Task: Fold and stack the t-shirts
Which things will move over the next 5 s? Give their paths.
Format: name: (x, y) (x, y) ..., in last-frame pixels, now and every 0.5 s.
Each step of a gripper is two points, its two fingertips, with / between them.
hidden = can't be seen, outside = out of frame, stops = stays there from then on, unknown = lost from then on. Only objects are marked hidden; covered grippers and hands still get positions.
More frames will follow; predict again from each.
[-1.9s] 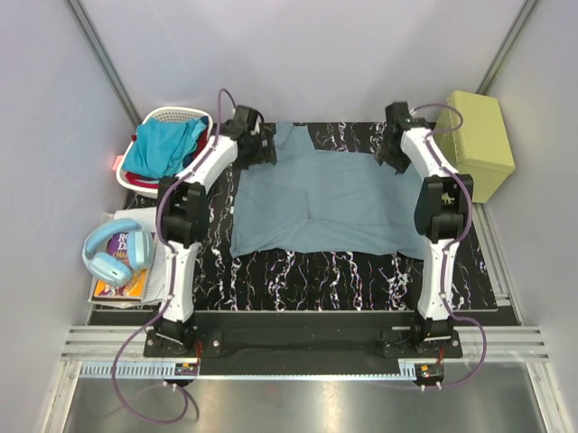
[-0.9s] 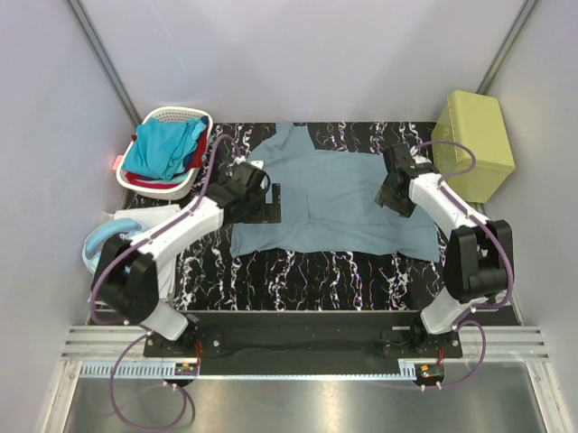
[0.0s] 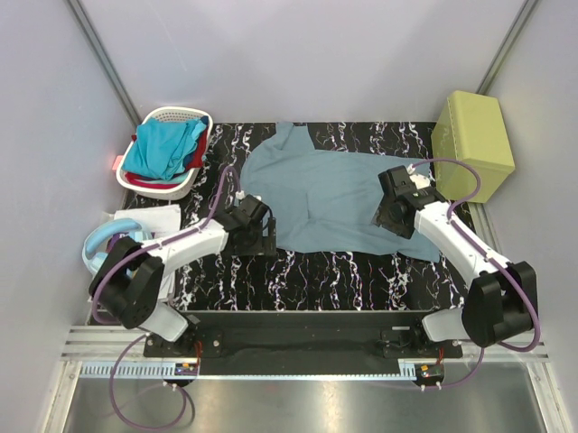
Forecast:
grey-blue t-shirt: (329, 199) (329, 199) (328, 201) (323, 207) (316, 217) (313, 221) stops
robot's left gripper: (243, 253)/(272, 253) (246, 254)/(256, 254) (246, 254)/(246, 254) (244, 272)/(244, 272) (232, 289)/(232, 289) (218, 278)/(242, 276) (224, 192)/(254, 187) (234, 168)/(262, 165) (229, 156)/(255, 152) (243, 168)/(268, 165) (242, 171)/(267, 167)
robot's right gripper: (381, 225)/(398, 233) (384, 228)/(397, 234) (385, 230)/(398, 236) (385, 230)/(398, 236) (385, 230)/(398, 236) (386, 224)/(405, 233) (383, 154)/(398, 163) (391, 143)/(404, 152) (386, 145)/(398, 154) (387, 156)/(399, 164) (394, 164)/(404, 172)

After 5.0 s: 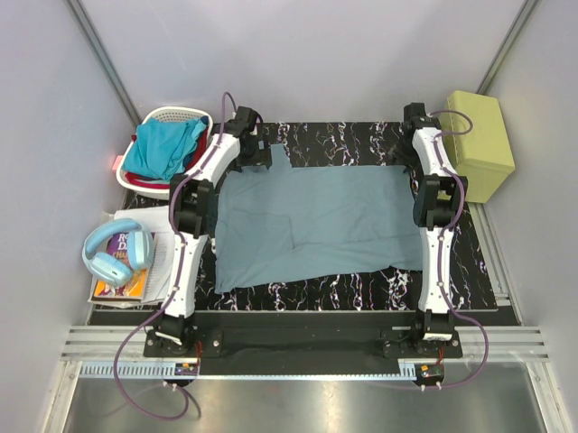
grey-blue t-shirt: (313, 221) (313, 221) (313, 221) (313, 221) (313, 221) (314, 221) (315, 224) (316, 230) (316, 236) (317, 241) (317, 243)
robot's left gripper: (242, 171)/(267, 168) (242, 172)/(267, 169) (242, 155)/(267, 151) (240, 164)/(262, 159) (250, 163)/(252, 162) (247, 153)/(247, 153) (246, 158)/(246, 158) (249, 180)/(249, 180) (238, 188)/(238, 188) (239, 213)/(239, 213) (243, 228)/(243, 228)
robot's right gripper: (393, 164)/(404, 171) (397, 167)/(400, 169) (398, 169)/(398, 169) (398, 170)/(398, 170) (398, 170)/(398, 170) (398, 170)/(398, 170) (401, 162)/(401, 162) (399, 190)/(399, 190) (406, 194)/(406, 194) (408, 205)/(408, 205) (410, 215)/(410, 215)

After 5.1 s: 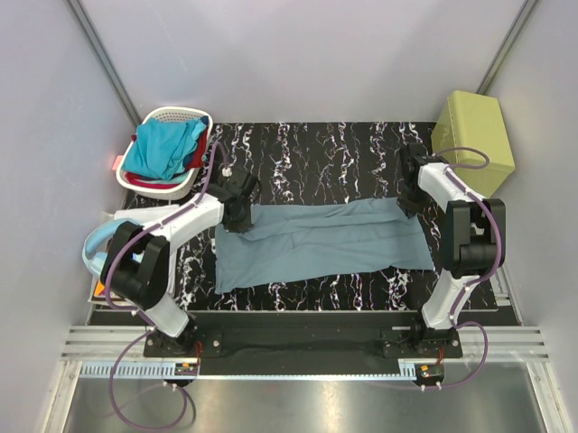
robot's left gripper: (243, 231)/(243, 231) (247, 236)/(248, 236) (234, 211)/(265, 210) (240, 198)/(265, 196) (251, 202)/(264, 201) (241, 211)/(258, 209) (246, 215)/(250, 214) (243, 212)/(243, 212) (240, 244)/(240, 244) (237, 269)/(240, 269) (224, 254)/(256, 253)
robot's right gripper: (410, 217)/(410, 217) (413, 236)/(413, 236) (413, 187)/(423, 194) (403, 190)/(413, 196) (400, 194)/(409, 199) (399, 198)/(408, 204) (399, 199)/(408, 204) (399, 198)/(407, 203) (397, 198)/(405, 203) (394, 200)/(402, 205) (395, 203)/(406, 209)

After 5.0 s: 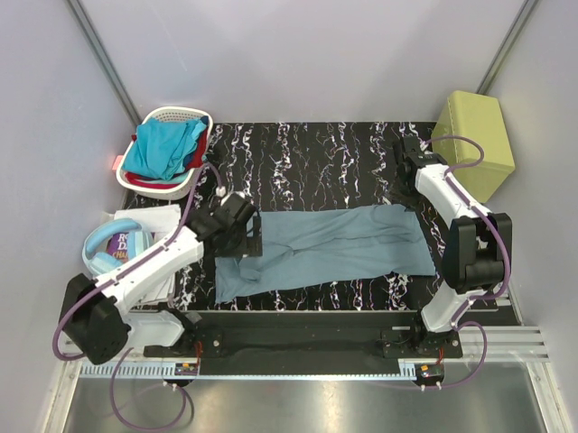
robot's left gripper: (224, 254)/(256, 253) (242, 229)/(269, 227) (247, 238)/(274, 237) (246, 242)/(273, 240) (247, 242)/(273, 240) (249, 243)/(275, 241) stops
robot's right gripper: (395, 203)/(406, 209) (392, 208)/(400, 213) (395, 235)/(403, 239) (394, 225)/(404, 231) (393, 228)/(401, 233) (400, 237)/(400, 237) (410, 243)/(410, 243) (402, 239)/(417, 249) (401, 207)/(403, 208) (397, 216)/(400, 218) (408, 223)/(408, 223)

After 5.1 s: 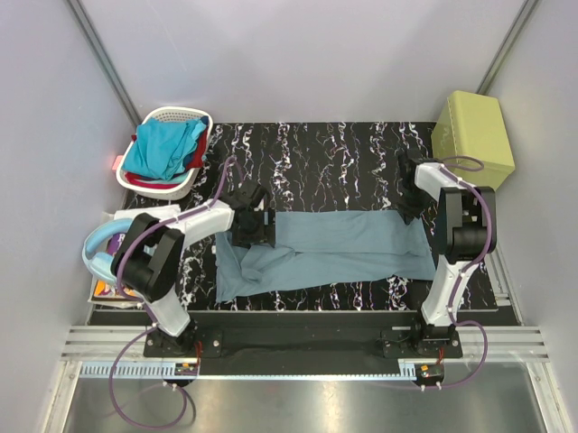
robot's left gripper: (250, 246)/(273, 245) (247, 245)/(271, 243) (236, 232)/(261, 229) (233, 249)/(233, 249) (220, 262)/(220, 262) (211, 258)/(212, 257) (232, 247)/(237, 245) (238, 251)/(244, 249) (230, 242)/(235, 240) stops
robot's right gripper: (409, 223)/(409, 223) (409, 216)/(414, 221) (406, 202)/(412, 206) (399, 206)/(402, 208) (396, 207)/(399, 209) (394, 209)/(397, 211) (363, 216)/(368, 218) (313, 240)/(322, 241) (281, 251)/(294, 250) (259, 264)/(274, 261) (248, 257)/(262, 253)

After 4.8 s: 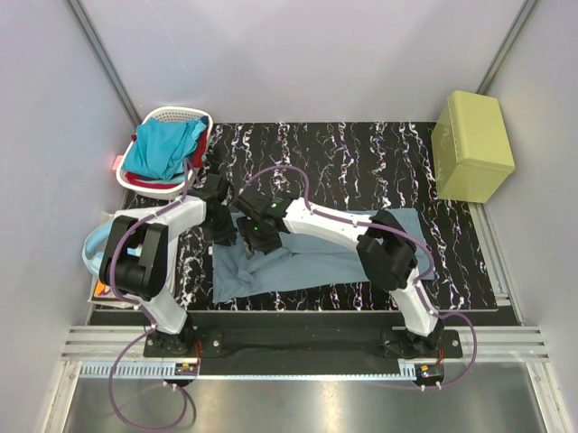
robot's left gripper: (230, 244)/(234, 242) (230, 244)/(235, 242) (231, 244)/(235, 243) (231, 244)/(236, 242) (232, 244)/(236, 242) (232, 244)/(236, 242) (234, 240)/(243, 237) (243, 229)/(261, 225) (249, 263)/(266, 260) (254, 280)/(263, 278) (252, 272)/(274, 270)
robot's right gripper: (250, 258)/(264, 254) (257, 262)/(265, 260) (276, 267)/(276, 267) (289, 278)/(293, 277) (264, 243)/(276, 240) (276, 253)/(284, 251) (289, 265)/(298, 263) (283, 241)/(293, 239) (319, 213)/(329, 214) (331, 208)/(340, 210) (336, 212)/(346, 214)

